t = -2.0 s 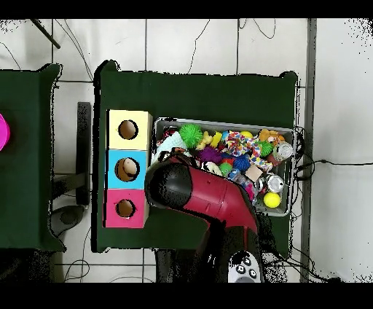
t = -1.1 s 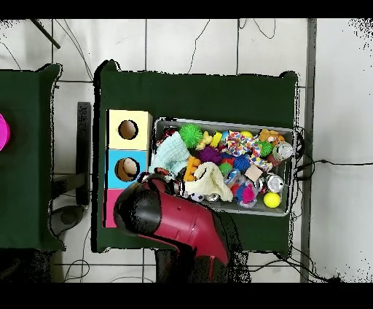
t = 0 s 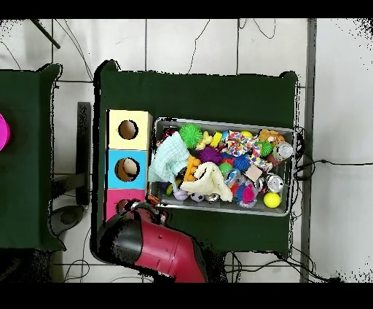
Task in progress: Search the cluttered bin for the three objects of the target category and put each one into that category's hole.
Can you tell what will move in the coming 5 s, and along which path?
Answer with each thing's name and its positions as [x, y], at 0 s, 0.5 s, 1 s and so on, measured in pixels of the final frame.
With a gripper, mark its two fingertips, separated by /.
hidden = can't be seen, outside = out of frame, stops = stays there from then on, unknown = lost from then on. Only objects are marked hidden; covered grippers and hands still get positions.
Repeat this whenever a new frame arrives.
orange striped toy tiger: [152, 199] [144, 211] [139, 215] [135, 210] [131, 211] [131, 211] [130, 211] [129, 209] [129, 209] [127, 210] [125, 211]
gripper: [155, 205]/[155, 205] [147, 215]/[147, 215] [141, 219]/[141, 219] [137, 214]/[137, 214] [132, 215]/[132, 215] [132, 214]/[132, 214] [127, 211]/[137, 217] [127, 208]/[138, 215] [127, 208]/[137, 215] [122, 213]/[132, 219] [116, 213]/[127, 220]

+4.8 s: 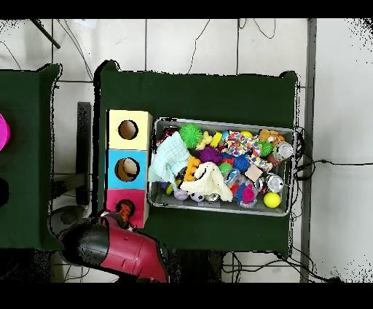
gripper: [119, 214]/[129, 220] [115, 209]/[126, 215] [116, 205]/[127, 211] [142, 187]/[153, 193] [160, 170]/[171, 176] [166, 158]/[177, 163] [172, 154]/[182, 158] [177, 149]/[187, 153] [179, 147]/[190, 152] [182, 142]/[192, 146] [184, 136]/[194, 141]

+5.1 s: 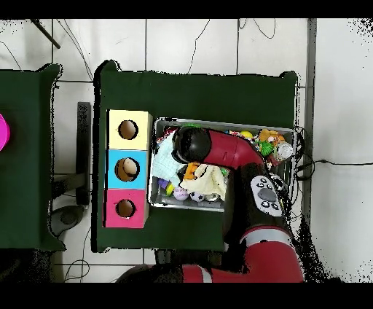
gripper: [184, 136]/[194, 141] [186, 137]/[196, 141] [189, 134]/[199, 138] [193, 134]/[203, 137] [194, 135]/[205, 138] [202, 136]/[212, 140] [207, 140]/[217, 145] [208, 141]/[218, 145] [208, 141]/[218, 145] [208, 141]/[217, 146] [206, 140]/[214, 146]

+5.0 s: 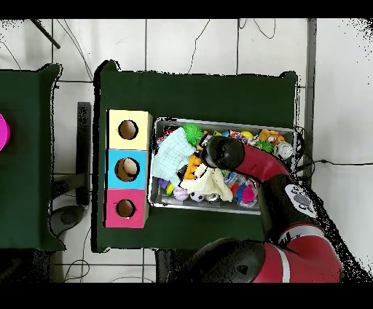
pale yellow toy animal: [205, 141] [205, 141] hidden hidden hidden [195, 140] [185, 150] [177, 160] [166, 175] [161, 187] [145, 201]
gripper: [206, 140]/[215, 146] [204, 140]/[212, 146] [199, 138]/[207, 144] [201, 138]/[201, 138] [201, 139]/[201, 139] [198, 142]/[198, 142] [194, 149]/[194, 149] [182, 161]/[182, 161] [164, 183]/[164, 183] [161, 193]/[161, 193] [144, 207]/[144, 207]

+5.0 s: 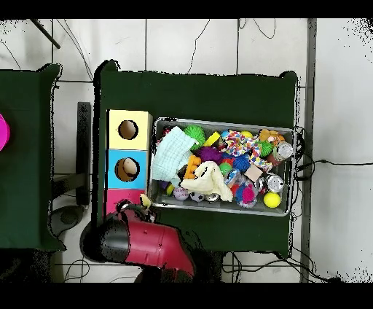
pale yellow toy animal: [145, 201] [133, 211] [135, 211] [135, 210] [133, 209] [132, 208] [131, 209] [129, 210] [128, 211] [128, 211] [129, 206]
gripper: [147, 205]/[147, 205] [134, 215]/[134, 215] [138, 215]/[138, 215] [137, 214]/[137, 214] [134, 214]/[134, 214] [132, 213]/[132, 213] [131, 213]/[131, 213] [128, 212]/[129, 213] [121, 209]/[132, 215] [122, 209]/[132, 215] [124, 204]/[134, 210]

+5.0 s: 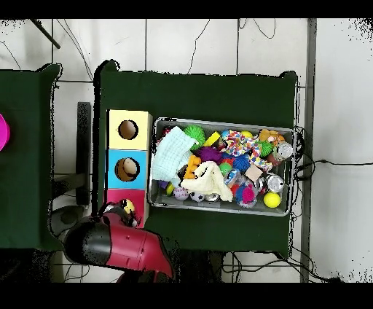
gripper: [124, 204]/[134, 211] [126, 195]/[137, 201] [126, 189]/[137, 196] [136, 189]/[136, 189] [140, 190]/[140, 190] [147, 196]/[147, 196] [147, 205]/[147, 205] [147, 207]/[147, 207] [146, 208]/[146, 208] [140, 210]/[140, 210] [139, 210]/[139, 210]

